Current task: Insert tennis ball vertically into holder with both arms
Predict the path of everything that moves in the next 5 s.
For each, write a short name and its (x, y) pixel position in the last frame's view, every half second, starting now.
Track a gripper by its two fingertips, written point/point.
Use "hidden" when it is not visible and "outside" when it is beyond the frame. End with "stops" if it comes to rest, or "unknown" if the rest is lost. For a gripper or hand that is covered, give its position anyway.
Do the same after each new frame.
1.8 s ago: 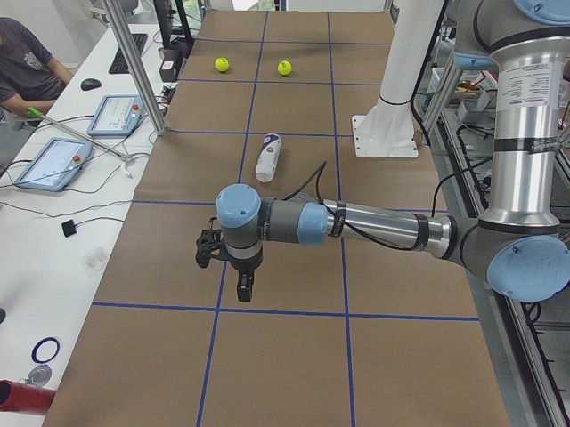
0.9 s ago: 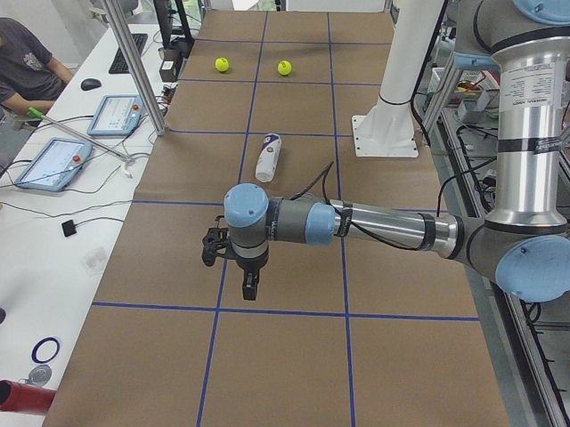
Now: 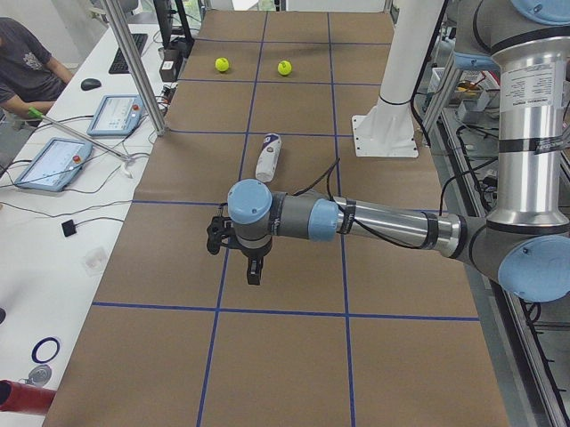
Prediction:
robot's left gripper: (256, 277)/(261, 246) (249, 242)/(258, 215) (238, 206)/(254, 186) (241, 167)/(260, 152) (254, 142)/(274, 133) (256, 127)/(278, 123) (256, 126)/(277, 127) (263, 130)/(282, 133) (263, 134)/(283, 138) (263, 137)/(283, 141) (263, 142)/(282, 145)

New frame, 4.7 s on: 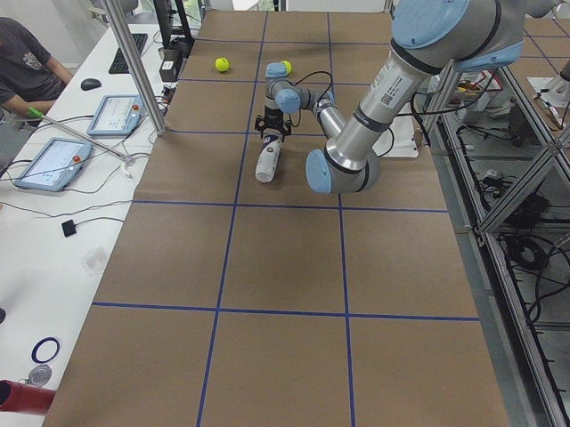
clear tennis ball can: (268, 157) (267, 158) (266, 158) (265, 158) (265, 158) (265, 156) (262, 146) (260, 122) (261, 109) (263, 100) (265, 102)
robot's left gripper: (263, 139)/(282, 143) (263, 142)/(282, 146) (261, 143)/(280, 147) (261, 143)/(280, 147) (262, 144)/(280, 147) (263, 143)/(280, 146) (258, 128)/(274, 131) (250, 97)/(267, 98) (247, 73)/(263, 70) (251, 70)/(268, 66) (254, 76)/(270, 72)
robot's right gripper: (277, 12)/(277, 4) (277, 12)/(277, 4) (277, 12)/(277, 4) (277, 12)/(277, 4) (277, 12)/(277, 4) (277, 12)/(277, 4) (277, 12)/(277, 4) (277, 12)/(277, 4) (276, 17)/(275, 9) (277, 27)/(276, 19) (282, 40)/(282, 32)

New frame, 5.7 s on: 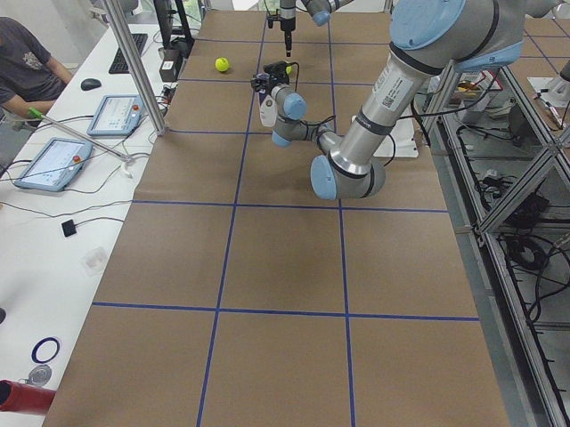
clear tennis ball can: (268, 105) (268, 105) (268, 106) (268, 106) (270, 106) (272, 106) (274, 107) (275, 110) stops
yellow tennis ball: (284, 68) (284, 68) (284, 68) (283, 67) (279, 65) (274, 63) (270, 61) (269, 61) (269, 62) (270, 65) (271, 68)
robot's left gripper: (255, 77)/(271, 73) (255, 78)/(271, 74) (255, 78)/(271, 74) (255, 79)/(271, 75) (255, 79)/(272, 74) (257, 81)/(274, 77) (262, 82)/(279, 78) (264, 88)/(281, 83) stops
robot's right gripper: (288, 57)/(288, 50) (288, 69)/(288, 61) (286, 73)/(286, 65) (284, 73)/(283, 66) (282, 72)/(282, 66) (274, 69)/(275, 64) (269, 66)/(270, 60) (267, 65)/(269, 60) (268, 67)/(270, 63) (268, 70)/(271, 66) (269, 72)/(273, 69)

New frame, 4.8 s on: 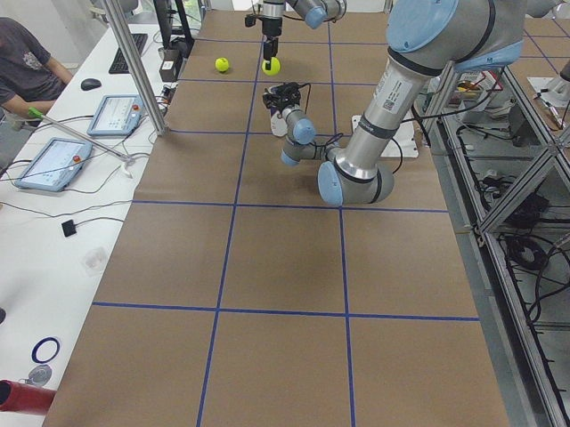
yellow tennis ball: (271, 67) (272, 71) (273, 75) (275, 78) (277, 80) (277, 91) (278, 112) (278, 129) stops
robot's right gripper: (268, 71)/(272, 68) (270, 74)/(274, 70) (270, 79)/(274, 75) (273, 83)/(276, 79) (274, 85)/(277, 81) (275, 87)/(278, 83) (274, 87)/(279, 81) (266, 80)/(271, 73) (237, 60)/(242, 51) (218, 60)/(224, 50) (215, 65)/(221, 55)

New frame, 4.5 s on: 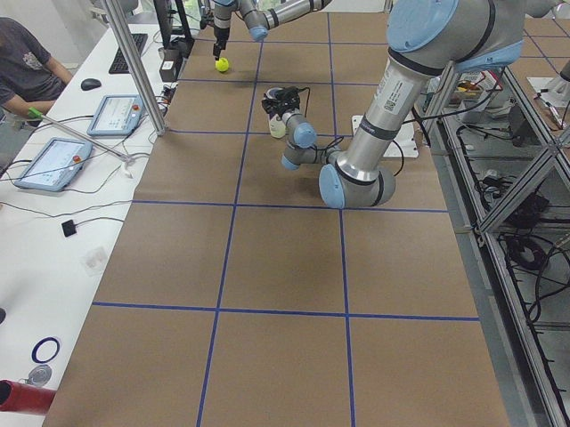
yellow tennis ball: (222, 64) (222, 64) (222, 64) (220, 63) (225, 60) (236, 55) (267, 68) (278, 75) (282, 80) (277, 83) (277, 95)
robot's right gripper: (218, 61)/(223, 50) (215, 65)/(222, 55) (218, 68)/(224, 57) (219, 67)/(223, 60) (210, 63)/(215, 56) (229, 56)/(236, 52) (265, 69)/(272, 66) (278, 81)/(284, 77) (277, 82)/(284, 79) (272, 86)/(279, 82) (271, 85)/(279, 80)

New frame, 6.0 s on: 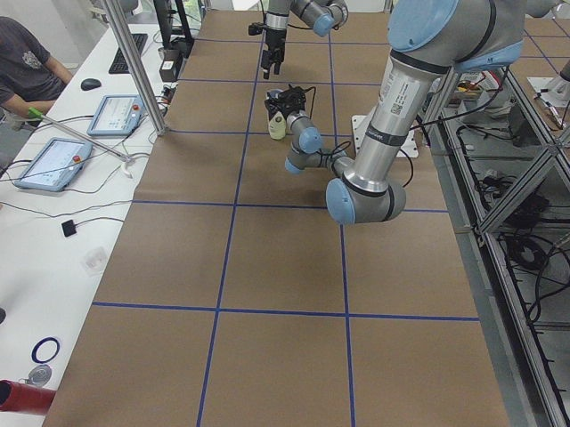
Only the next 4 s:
robot's left gripper: (268, 94)/(288, 87) (251, 113)/(270, 103) (208, 151)/(225, 137) (171, 178)/(186, 164) (167, 215)/(179, 195) (178, 257)/(187, 231) (196, 284)/(198, 254) (230, 286)/(226, 255) (241, 295)/(242, 265)
robot's right gripper: (267, 80)/(276, 76) (259, 74)/(267, 68) (252, 60)/(257, 52) (246, 53)/(250, 43) (245, 42)/(247, 33) (252, 24)/(253, 18) (258, 17)/(258, 10) stops

